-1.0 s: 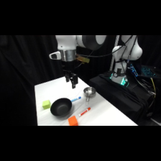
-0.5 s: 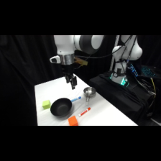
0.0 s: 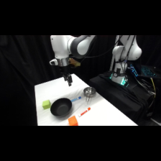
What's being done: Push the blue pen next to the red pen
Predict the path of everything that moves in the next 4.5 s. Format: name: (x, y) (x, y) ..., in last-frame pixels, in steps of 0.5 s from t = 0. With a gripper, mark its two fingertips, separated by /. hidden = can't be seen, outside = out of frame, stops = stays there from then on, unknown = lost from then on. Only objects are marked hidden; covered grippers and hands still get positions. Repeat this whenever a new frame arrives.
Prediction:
blue pen: (76, 99) (76, 99) (76, 99) (76, 99) (76, 99) (76, 100) (78, 104) (84, 111) (89, 119) (89, 119)
red pen: (85, 112) (85, 112) (85, 112) (85, 112) (85, 112) (85, 112) (85, 113) (86, 115) (90, 122) (90, 122)
robot gripper: (66, 81)/(70, 86) (64, 82)/(69, 87) (65, 86)/(69, 91) (67, 90)/(71, 94) (68, 93)/(73, 97) (69, 95)/(74, 100) (74, 100)/(78, 104) (81, 108)/(85, 112) (88, 114)/(91, 117) (88, 110)/(90, 111)

